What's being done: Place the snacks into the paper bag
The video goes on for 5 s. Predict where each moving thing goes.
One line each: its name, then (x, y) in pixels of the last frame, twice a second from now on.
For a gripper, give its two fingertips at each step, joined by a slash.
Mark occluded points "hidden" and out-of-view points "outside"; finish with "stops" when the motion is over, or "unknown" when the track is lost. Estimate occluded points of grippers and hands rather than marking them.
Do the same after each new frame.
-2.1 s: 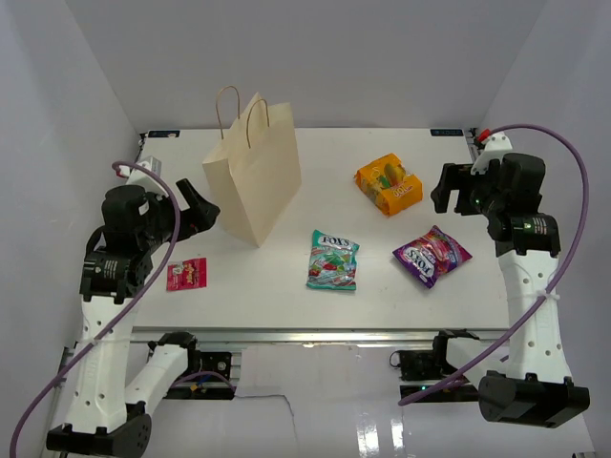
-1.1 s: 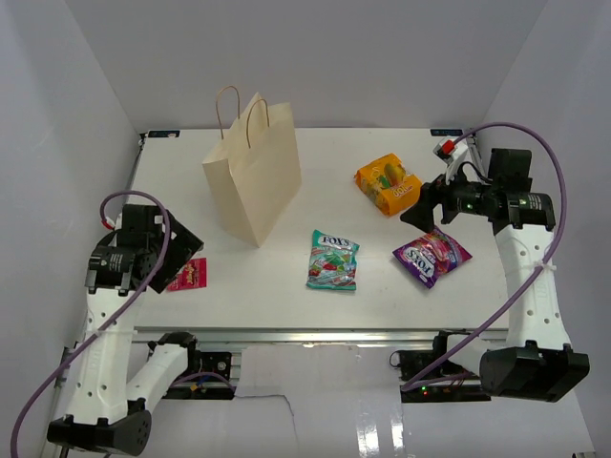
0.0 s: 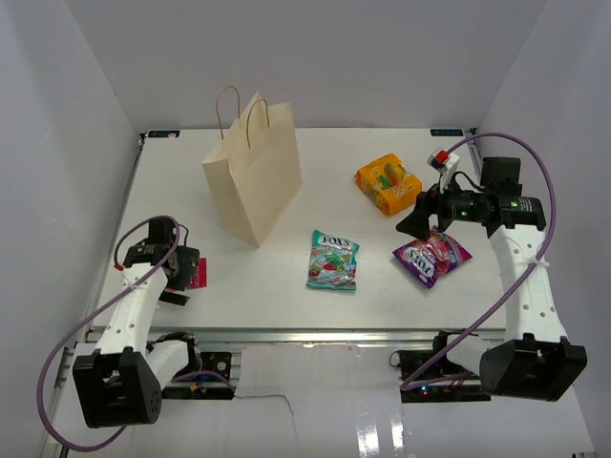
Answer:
small red snack packet: (186, 274) (188, 273) (191, 271) (194, 267) (199, 258) (200, 252) stops
robot's left gripper: (186, 297)/(195, 265) (177, 298)/(184, 269) (175, 286)/(180, 259) (176, 280)/(181, 259) (184, 273)/(190, 258) (191, 269)/(194, 261) (192, 267)/(194, 263) (165, 256)/(178, 241) (173, 253)/(190, 244) (181, 254)/(200, 247) (188, 251)/(190, 250)

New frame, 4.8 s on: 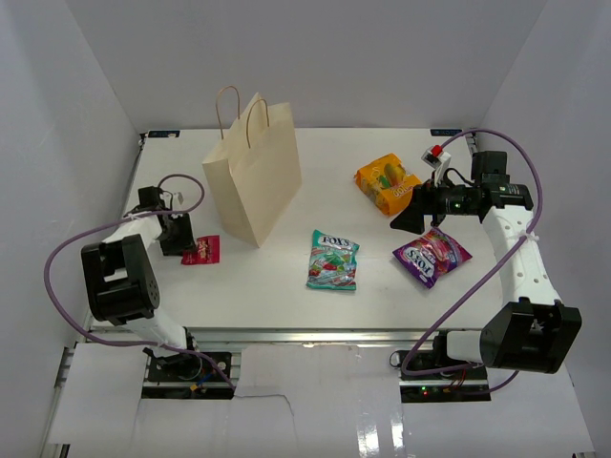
small red snack packet: (200, 250) (203, 251) (186, 219) (162, 139) (209, 119) (223, 112) (235, 132) hidden hidden hidden hidden
robot's left gripper: (183, 253)/(195, 250) (189, 250)/(189, 250) (168, 234)/(168, 234) (141, 144)/(141, 144) (192, 117)/(192, 117) (202, 113)/(202, 113) (218, 131)/(218, 131) (211, 125)/(244, 128) (190, 169)/(225, 163) (194, 223)/(220, 211) (198, 227)/(223, 213)
robot's right gripper: (391, 223)/(405, 211) (391, 223)/(405, 211) (391, 223)/(406, 210) (391, 223)/(406, 209) (392, 223)/(406, 209) (392, 224)/(408, 209) (393, 224)/(408, 209) (393, 226)/(407, 209) (357, 269)/(370, 251) (340, 255)/(362, 253) (345, 255)/(359, 258)

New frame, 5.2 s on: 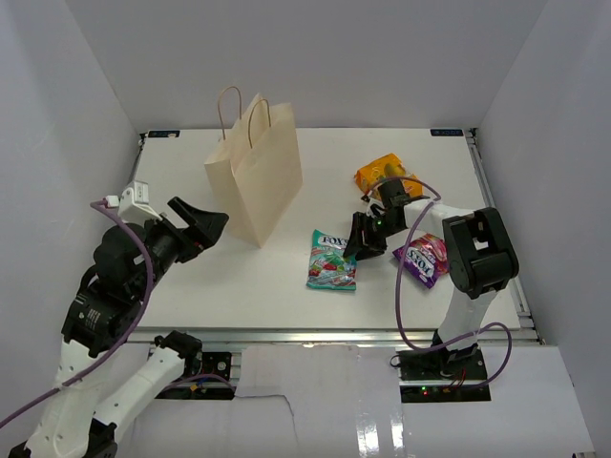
teal Fox's candy bag: (332, 261) (333, 257) (328, 158) (284, 88) (230, 79) (240, 86) (244, 101) (244, 118) (245, 121) (244, 127) hidden
robot's left gripper: (200, 228)/(226, 214) (205, 227)/(230, 213) (200, 226)/(225, 211) (194, 224)/(220, 209) (192, 224)/(219, 210) (192, 226)/(219, 213) (194, 231)/(221, 218) (192, 231)/(220, 218) stops
robot's right gripper: (344, 256)/(355, 259) (346, 254)/(348, 255) (350, 189)/(351, 188) (305, 77)/(305, 77) (240, 79)/(240, 79) (247, 85)/(247, 85) (255, 96)/(255, 95) (254, 114)/(254, 114) (254, 117)/(254, 115) (256, 118)/(254, 110) (254, 116)/(253, 99)

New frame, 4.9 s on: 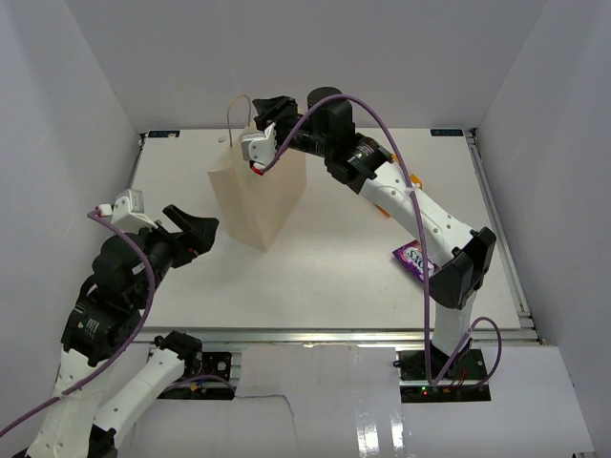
purple Fox's candy bag: (432, 257) (432, 257) (432, 257) (432, 257) (432, 257) (433, 255) (433, 254) (415, 244) (346, 196) (278, 113) (259, 109)
robot's left gripper: (188, 232)/(216, 219) (193, 227)/(222, 215) (192, 224)/(221, 215) (206, 233)/(233, 223) (226, 249)/(248, 236) (227, 248)/(249, 235) (228, 248)/(249, 235) (226, 244)/(248, 232) (219, 231)/(243, 220) (211, 216)/(236, 204) (207, 217)/(231, 205)
robot's right gripper: (255, 117)/(253, 102) (258, 89)/(268, 56) (416, 142)/(447, 122) (419, 261)/(441, 247) (417, 297)/(436, 274) (424, 280)/(442, 256) (429, 276)/(430, 275) (416, 255)/(416, 255) (364, 171)/(364, 171) (290, 76)/(290, 76) (256, 59)/(256, 59)

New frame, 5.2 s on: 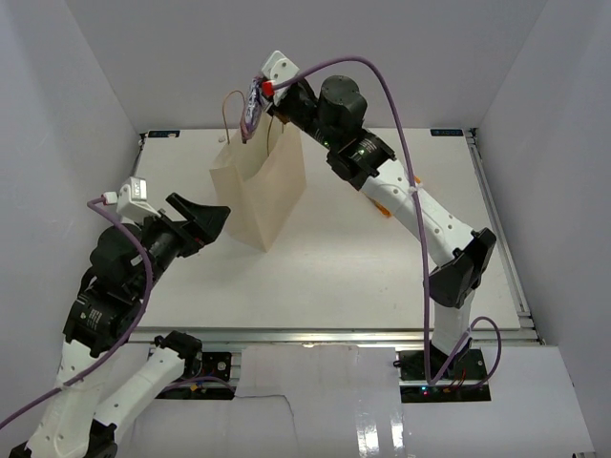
purple Fox's candy bag: (253, 109) (255, 145) hidden hidden hidden hidden hidden hidden hidden hidden hidden
orange snack bag: (389, 184) (389, 184) (389, 184) (389, 184) (389, 184) (389, 184) (389, 184) (389, 185) (390, 188) (399, 191) (403, 185)
robot's left gripper: (204, 220)/(228, 207) (203, 221)/(227, 209) (210, 219)/(235, 207) (239, 216)/(262, 210) (241, 218)/(264, 212) (244, 220)/(266, 211) (246, 220)/(269, 210) (247, 221)/(269, 210) (247, 220)/(269, 210) (246, 220)/(268, 210) (241, 213)/(264, 204)
robot's right gripper: (257, 80)/(257, 80) (248, 118)/(263, 89) (256, 91)/(282, 50) (395, 140)/(423, 122) (423, 185)/(442, 187) (423, 177)/(436, 181) (414, 181)/(425, 181) (409, 188)/(415, 187) (410, 195)/(411, 195) (414, 193)/(414, 193) (409, 185)/(409, 185)

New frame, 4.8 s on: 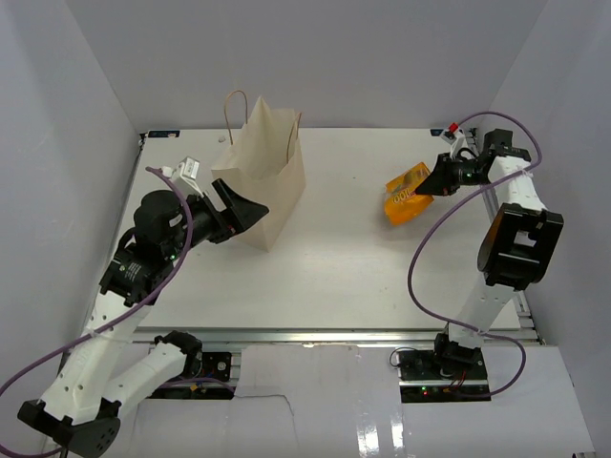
orange snack bag: (410, 194) (394, 175) (336, 62) (276, 98) (264, 120) (254, 141) (264, 156) hidden hidden hidden hidden
robot's left gripper: (244, 218)/(267, 208) (228, 200)/(254, 191) (193, 158)/(228, 147) (190, 186)/(224, 174) (189, 196)/(222, 184) (185, 202)/(218, 190) (184, 203)/(217, 191) (184, 204)/(216, 192) (187, 207)/(219, 196) (193, 220)/(219, 211) (207, 226)/(232, 219)
robot's right gripper: (415, 190)/(415, 190) (400, 169)/(400, 169) (361, 69)/(361, 69) (270, 76)/(270, 76) (271, 98)/(272, 98) (256, 119)/(257, 117) (251, 115)/(264, 99) (249, 114)/(263, 95) (271, 91)/(290, 70) (377, 121)/(408, 99) (402, 223)/(426, 204)

